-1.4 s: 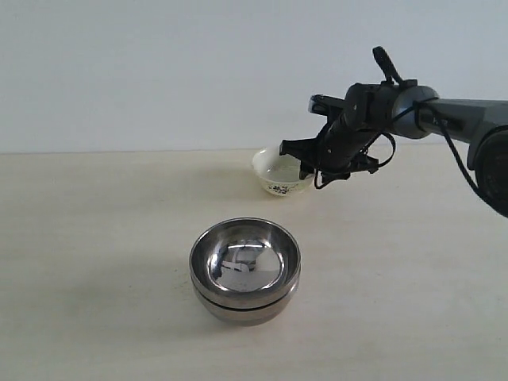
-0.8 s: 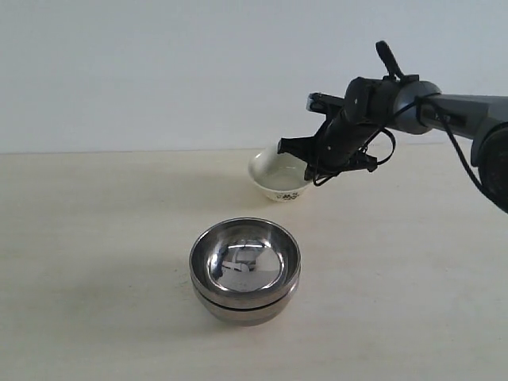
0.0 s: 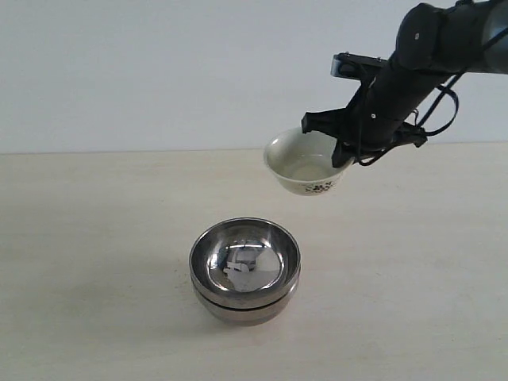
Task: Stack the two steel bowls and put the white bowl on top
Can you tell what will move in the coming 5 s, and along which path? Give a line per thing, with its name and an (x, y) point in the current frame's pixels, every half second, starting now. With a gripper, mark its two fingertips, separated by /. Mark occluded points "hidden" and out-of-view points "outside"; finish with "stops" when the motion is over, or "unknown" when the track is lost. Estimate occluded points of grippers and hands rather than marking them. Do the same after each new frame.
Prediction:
white ceramic bowl: (306, 162) (317, 187) (328, 212) (321, 229) (288, 234) (255, 239) (241, 241) (242, 260) (241, 262) (244, 264) (237, 268)
steel bowl: (245, 265) (245, 265) (245, 265) (245, 265) (245, 265) (245, 265) (245, 265) (243, 266) (241, 266) (240, 267) (235, 271)
steel bowl: (245, 278) (245, 278) (245, 278) (245, 278) (245, 278) (245, 278) (245, 278) (243, 278) (242, 279) (241, 280) (236, 285)
robot's right gripper: (337, 163)/(337, 163) (381, 215)/(381, 215) (370, 238)/(371, 238) (331, 215)/(332, 215) (288, 205)/(289, 205) (269, 239)/(270, 239) (270, 241)/(271, 241) (254, 238)/(286, 244) (266, 236)/(280, 238) (282, 245)/(291, 245) (282, 252)/(291, 252)

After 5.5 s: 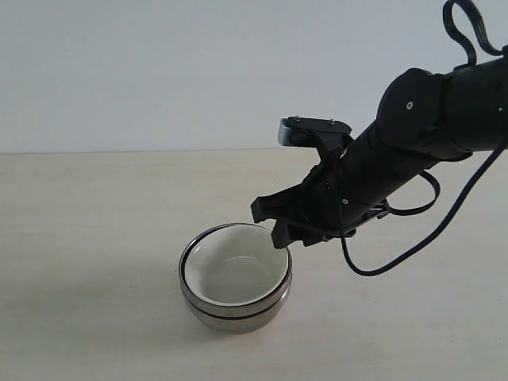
robot's right gripper: (271, 242)/(300, 241) (286, 241)/(286, 241) (286, 248)/(286, 248) (277, 244)/(277, 244) (298, 214)/(298, 214) (395, 212)/(395, 212) (443, 283)/(443, 283) (446, 285)/(446, 285) outside outside outside

